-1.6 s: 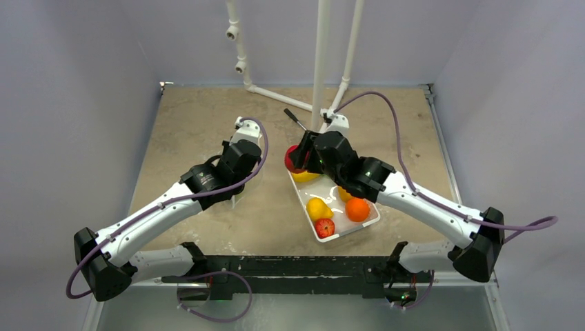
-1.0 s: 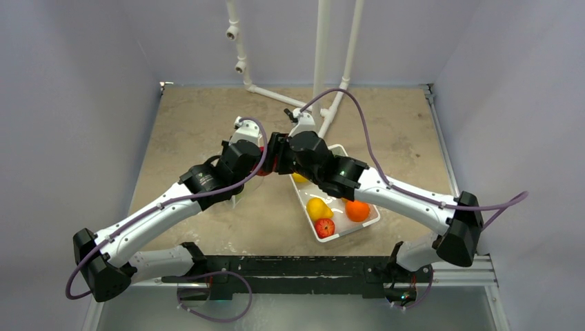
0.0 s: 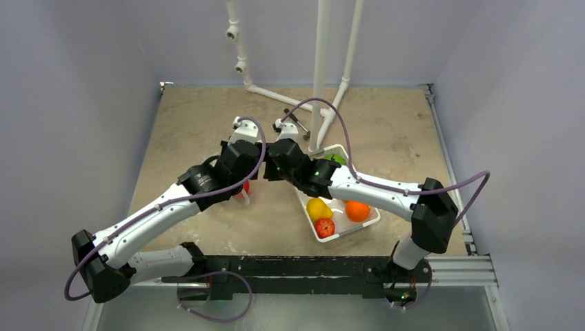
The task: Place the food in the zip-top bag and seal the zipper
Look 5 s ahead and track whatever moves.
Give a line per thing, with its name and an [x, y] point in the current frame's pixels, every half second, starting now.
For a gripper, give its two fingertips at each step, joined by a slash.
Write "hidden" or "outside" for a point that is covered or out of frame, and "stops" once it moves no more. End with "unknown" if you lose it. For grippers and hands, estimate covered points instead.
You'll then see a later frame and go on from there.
green striped toy watermelon: [335, 165] hidden hidden [335, 165] [335, 165] [333, 167] [327, 162] [321, 155] [302, 153] [270, 165] [257, 179]
robot's right gripper: [247, 167]/[271, 166] [265, 153]/[290, 156] [302, 160]/[328, 169] [323, 157]/[347, 167] [323, 153]/[347, 161] [323, 156]/[346, 164] [324, 159]/[344, 165] [323, 148]/[343, 154] [289, 148]/[310, 150] [258, 165]/[277, 163] [245, 176]/[264, 172]

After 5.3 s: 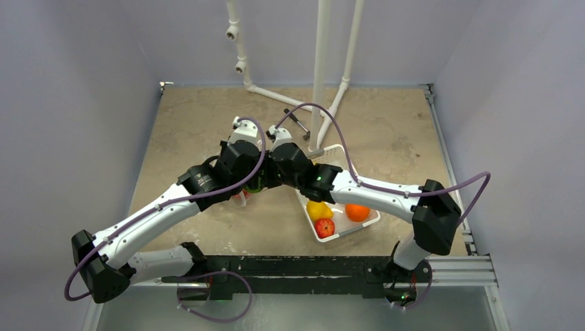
pinkish red peach: [238, 190] [236, 192] [236, 192] [236, 192] [236, 192] [242, 189] [255, 181] [266, 182] [272, 174] [279, 164] [276, 171]
clear zip-top bag: [249, 178] [250, 178] [250, 178] [250, 178] [250, 178] [250, 177] [252, 174] [258, 182] [261, 179] [268, 172] [263, 170]
light green fruit: hidden hidden hidden hidden hidden hidden hidden [253, 174] [257, 171] [262, 166] [258, 163]
robot's left gripper: [235, 154]/[235, 154] [234, 153]/[234, 153] [234, 153]/[234, 153] [234, 153]/[234, 153] [234, 153]/[234, 153] [231, 154]/[231, 154] [219, 159]/[219, 159] [243, 175]/[243, 175] [245, 159]/[245, 159] [249, 165]/[249, 165] [235, 160]/[235, 160]
robot's right gripper: [243, 178]/[262, 174] [243, 174]/[267, 170] [256, 167]/[279, 167] [263, 179]/[282, 180] [267, 179]/[275, 180] [268, 173]/[268, 173] [262, 144]/[262, 144] [264, 171]/[264, 171] [267, 141]/[267, 141] [270, 157]/[270, 157] [264, 158]/[264, 158]

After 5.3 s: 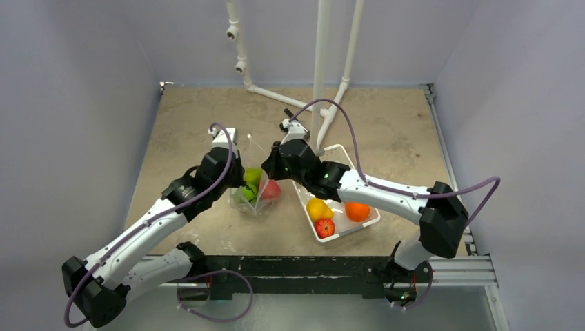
pinkish red peach: [270, 190] [261, 188] [255, 189] stops
green striped toy watermelon: [248, 191] [238, 188] [232, 190] stops
clear zip-top bag: [255, 180] [248, 178] [242, 179] stops
light green fruit: [253, 176] [245, 174] [240, 174] stops
yellow pear: [319, 209] [319, 209] [319, 209] [319, 209] [319, 209] [319, 209] [319, 209] [318, 208] [317, 196] [311, 170] [291, 139]
robot's left gripper: [243, 169]/[243, 169] [235, 157]/[235, 157] [224, 160]/[224, 160] stops
robot's right gripper: [263, 165]/[263, 165] [259, 163]/[259, 163] [255, 164]/[266, 164] [279, 154]/[296, 156] [304, 172]/[324, 177] [310, 192]/[329, 198] [310, 203]/[330, 208] [313, 202]/[323, 205] [320, 189]/[325, 191] [314, 160]/[321, 162] [294, 133]/[301, 133]

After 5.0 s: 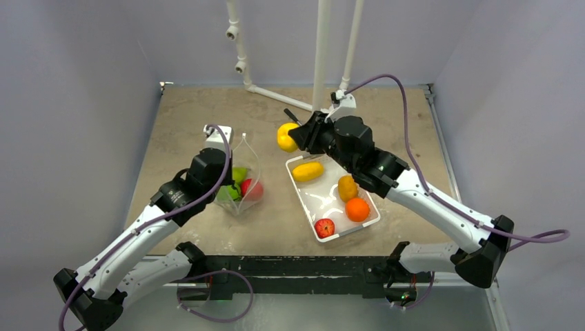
yellow pear: [290, 137] [272, 146] [255, 156] [247, 172] [244, 180] [247, 175] [252, 170] stops
robot's right gripper: [293, 131]/[300, 131] [271, 133]/[277, 129] [255, 155]/[260, 148] [248, 172]/[252, 165] [244, 183]/[248, 175] [243, 181]/[255, 165] [248, 165]/[267, 150] [273, 161]/[298, 156] [296, 166]/[319, 174] [302, 167]/[322, 179] [302, 160]/[317, 175]

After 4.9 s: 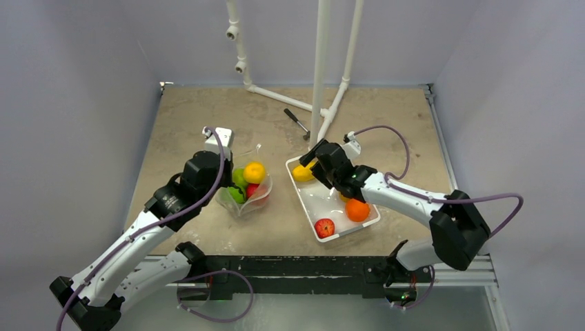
oblong yellow mango: [307, 172] [307, 172] [307, 172] [308, 172] [314, 168] [319, 149] [304, 149] [274, 163] [254, 173] [244, 178] [244, 181]
robot's right gripper: [302, 159]/[317, 173] [303, 164]/[316, 178] [304, 164]/[316, 178] [303, 165]/[313, 178] [311, 162]/[319, 174] [318, 148]/[329, 157] [302, 142]/[314, 140] [268, 168]/[279, 159] [246, 180]/[257, 170] [238, 180]/[251, 173] [240, 172]/[255, 169]

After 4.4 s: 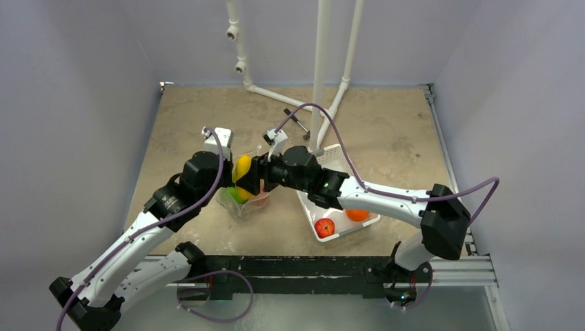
red apple: [324, 228] [324, 228] [324, 228] [324, 228] [324, 228] [324, 228] [324, 228] [324, 228] [322, 228] [319, 223] [312, 209]
robot's right gripper: [238, 182]/[250, 174] [240, 172]/[254, 169] [238, 165]/[260, 160] [267, 156]/[291, 155] [298, 183]/[322, 189] [310, 203]/[334, 211] [314, 212]/[338, 221] [314, 216]/[339, 224] [315, 219]/[333, 223] [321, 220]/[326, 221] [313, 201]/[321, 204]

